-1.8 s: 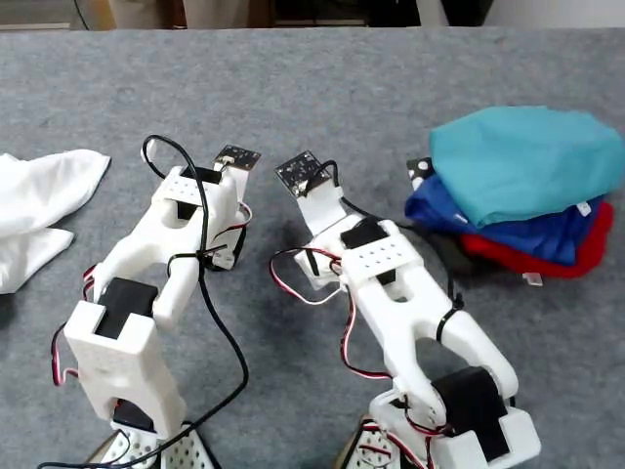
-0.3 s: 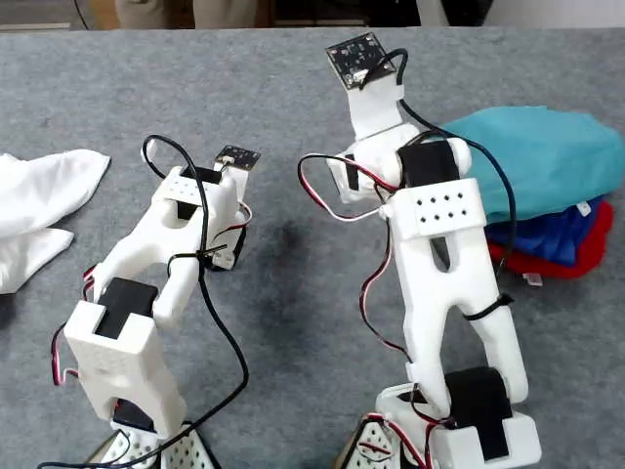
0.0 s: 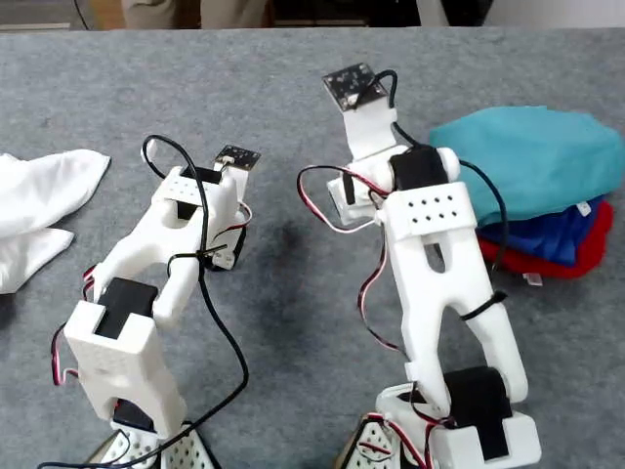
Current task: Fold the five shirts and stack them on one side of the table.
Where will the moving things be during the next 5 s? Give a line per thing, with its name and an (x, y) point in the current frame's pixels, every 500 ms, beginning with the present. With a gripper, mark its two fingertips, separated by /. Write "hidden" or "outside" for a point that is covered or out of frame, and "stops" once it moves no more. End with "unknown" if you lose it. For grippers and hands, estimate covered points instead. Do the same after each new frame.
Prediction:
right gripper: (371, 227)/(379, 225) (381, 203)/(389, 201) (374, 221)/(382, 219) (374, 218)/(382, 216) (368, 217)/(376, 215) (362, 209)/(369, 207) (353, 210)/(361, 208) (347, 216)/(354, 213) (350, 206)/(357, 203) (351, 201)/(359, 198) (289, 200)/(297, 197)

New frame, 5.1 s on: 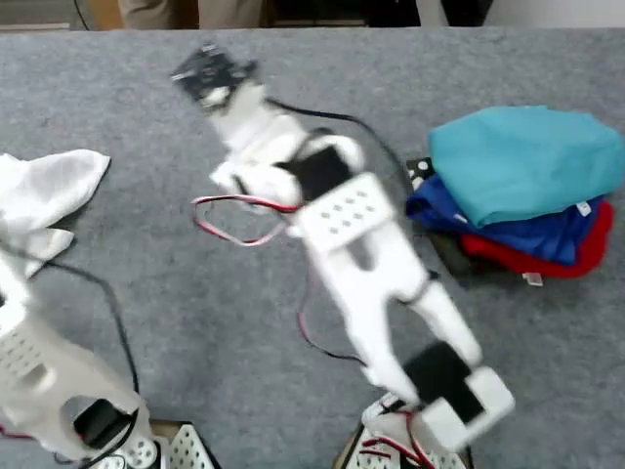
white printed T-shirt: (19, 220) (19, 222) (18, 225) (18, 227) (27, 240) (69, 270) (84, 284) (81, 285) (78, 280) (44, 292) (11, 309)
left gripper: outside outside outside (0, 298)/(0, 252) (18, 295)/(25, 252) (55, 297)/(92, 264) (54, 303)/(99, 270) outside outside outside outside
right gripper: (273, 200)/(281, 196) (246, 193)/(254, 188) (219, 186)/(228, 180) (230, 180)/(239, 174) (230, 180)/(239, 174) (177, 212)/(190, 198) (133, 238)/(149, 217) (138, 243)/(151, 224) (193, 210)/(203, 200) (244, 176)/(253, 170) (271, 160)/(280, 155)

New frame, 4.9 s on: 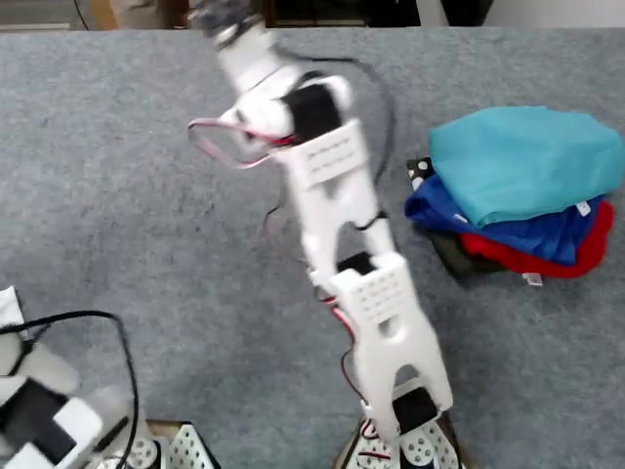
white printed T-shirt: (2, 313) (46, 295) (90, 278) (124, 265) (122, 269) (119, 274) (88, 266) (73, 256) (81, 255) (88, 253) (96, 252)
left gripper: outside outside outside (45, 187)/(94, 156) (68, 184)/(96, 167) (90, 182)/(99, 179) (35, 170)/(43, 167) outside outside outside (52, 191)/(61, 189)
right gripper: (270, 158)/(280, 152) (271, 168)/(280, 163) (271, 178)/(280, 173) (271, 186)/(280, 182) (271, 187)/(280, 183) (270, 188)/(279, 184) (208, 218)/(216, 213) (217, 226)/(225, 221) (215, 213)/(225, 206) (213, 200)/(225, 192) (211, 188)/(225, 178)

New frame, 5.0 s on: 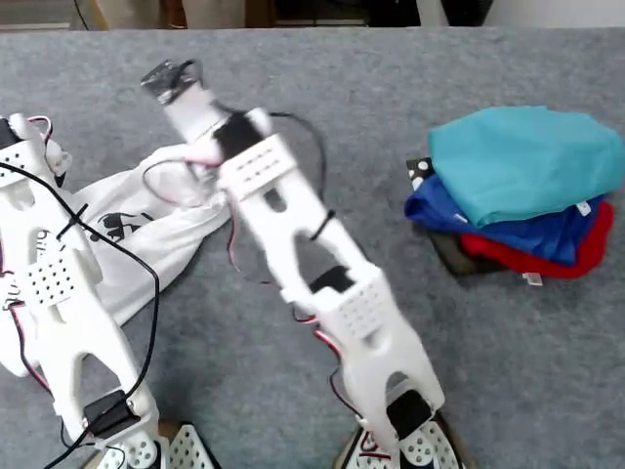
white printed T-shirt: (96, 252) (101, 255) (117, 259) (128, 258) (131, 257) (131, 257) (133, 254) (148, 215) (170, 119) (183, 154) (196, 189)
left gripper: (52, 191)/(61, 189) (52, 191)/(61, 189) (30, 184)/(38, 182) (24, 183)/(32, 180) (24, 183)/(32, 180) (23, 183)/(31, 180) (25, 176)/(33, 174) (32, 151)/(40, 149) outside outside outside
right gripper: (211, 188)/(225, 178) (219, 223)/(230, 215) (249, 278)/(262, 273) (249, 220)/(269, 212) (245, 198)/(265, 189) (250, 205)/(265, 199) (261, 191)/(269, 188) (280, 125)/(288, 123) (312, 0)/(324, 0) (287, 0)/(298, 0) (261, 0)/(272, 0)

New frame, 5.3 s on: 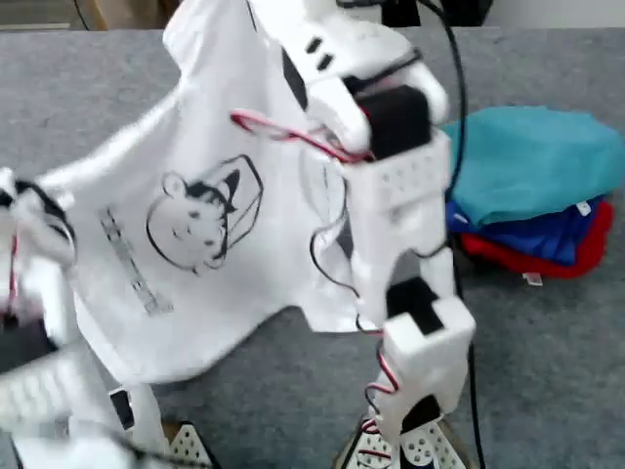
white printed T-shirt: (203, 210) (176, 178) (207, 203) (238, 229) (269, 254) (242, 237) (216, 219) (195, 211) (195, 233) stops
left gripper: (27, 188)/(37, 184) (0, 109)/(5, 105) outside outside outside outside outside (8, 143)/(35, 125) (49, 146)/(95, 115) (92, 147)/(130, 114) (116, 150)/(139, 133)
right gripper: (246, 0)/(256, 0) (269, 0)/(278, 0) outside outside outside outside outside (248, 30)/(258, 26) (279, 114)/(288, 110) (287, 135)/(296, 131) (289, 137)/(298, 133)

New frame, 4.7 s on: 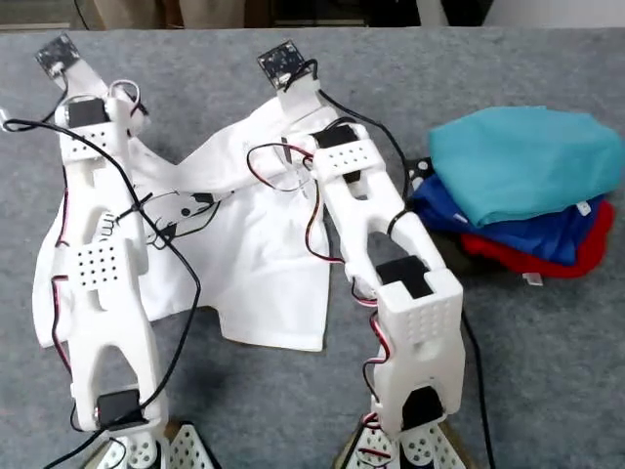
white printed T-shirt: (195, 233) (195, 233) (195, 233) (187, 212) (174, 177) (192, 188) (256, 267) (227, 260) (190, 207) (163, 160) (161, 151)
left gripper: (109, 149)/(145, 117) (121, 151)/(136, 143) (121, 150)/(131, 145) outside outside outside outside (0, 250)/(2, 244) (0, 170)/(3, 164) outside outside
right gripper: (289, 137)/(298, 133) (289, 137)/(298, 133) (289, 137)/(298, 133) outside outside outside (421, 66)/(439, 58) (297, 13)/(310, 12) (252, 0)/(262, 0) outside outside

